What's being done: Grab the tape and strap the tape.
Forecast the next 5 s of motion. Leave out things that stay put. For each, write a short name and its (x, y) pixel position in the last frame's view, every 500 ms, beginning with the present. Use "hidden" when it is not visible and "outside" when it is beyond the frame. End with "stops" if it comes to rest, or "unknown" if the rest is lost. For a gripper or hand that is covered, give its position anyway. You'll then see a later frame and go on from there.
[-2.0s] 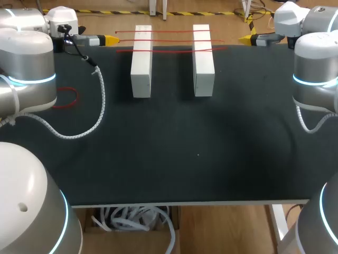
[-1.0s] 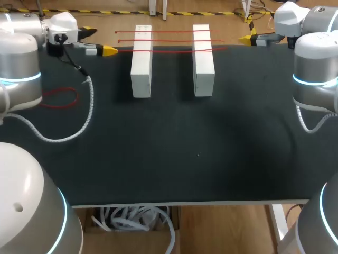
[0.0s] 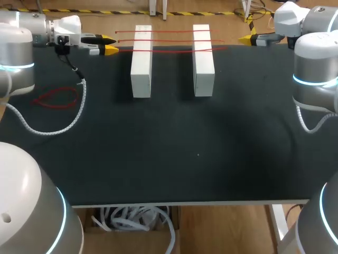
robot's left gripper: (113, 44) (110, 44) (114, 48) (116, 50) (116, 49) (117, 49) (117, 50) (117, 50) (117, 51) (117, 51) (117, 46)

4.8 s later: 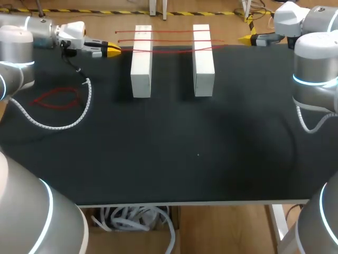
red cable tie: (172, 52) (174, 48) (176, 36) (179, 19) (181, 12) (189, 5) (199, 1) (203, 4) (200, 8) stops
robot's left gripper: (117, 49) (120, 40) (124, 20) (127, 4) outside outside outside outside outside stops

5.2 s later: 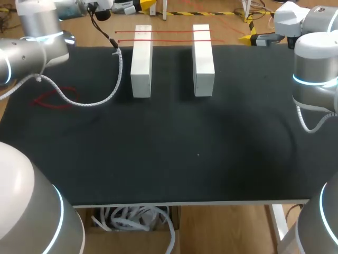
robot's right gripper: (256, 27) (256, 27) (254, 25) (252, 29) (252, 29) (250, 25) (252, 20) (254, 23) (248, 25) (242, 25) (240, 20)

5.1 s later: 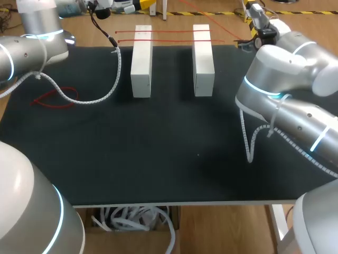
red cable tie: (202, 12) (202, 12) (202, 11) (203, 10) (203, 10) (203, 10) (204, 11) (204, 12) (203, 18) (204, 30) (205, 32)
robot's left gripper: outside outside outside outside outside outside outside outside outside (156, 3) outside
robot's right gripper: (239, 20) (239, 21) (241, 22) (242, 23) (244, 27) (245, 27) (247, 25) (248, 26) (246, 26) (247, 23) (247, 21)

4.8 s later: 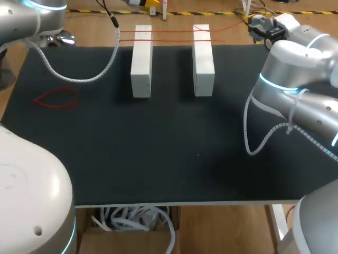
red cable tie: (204, 29) (207, 37) (209, 39) (212, 41) (214, 41) (215, 42) (217, 42) (220, 40) (223, 38) (224, 37) (226, 35)
robot's left gripper: (155, 0) (174, 1) outside (185, 3) (187, 1) (190, 3) (196, 3) stops
robot's right gripper: (246, 21) (246, 21) (246, 22) (246, 21) (246, 20) (245, 19) (245, 20) (247, 15) (247, 11) stops

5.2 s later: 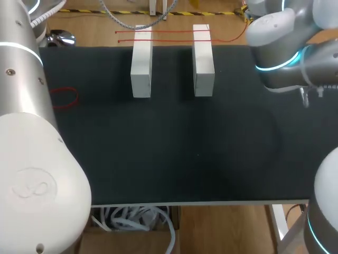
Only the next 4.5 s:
red cable tie: (226, 34) (226, 33) (225, 33) (222, 32) (218, 31) (213, 30) (211, 30) (208, 29) stops
robot's right gripper: (246, 8) (246, 10) (244, 8) (239, 5) (235, 8) (226, 8) (222, 5) (218, 4) stops

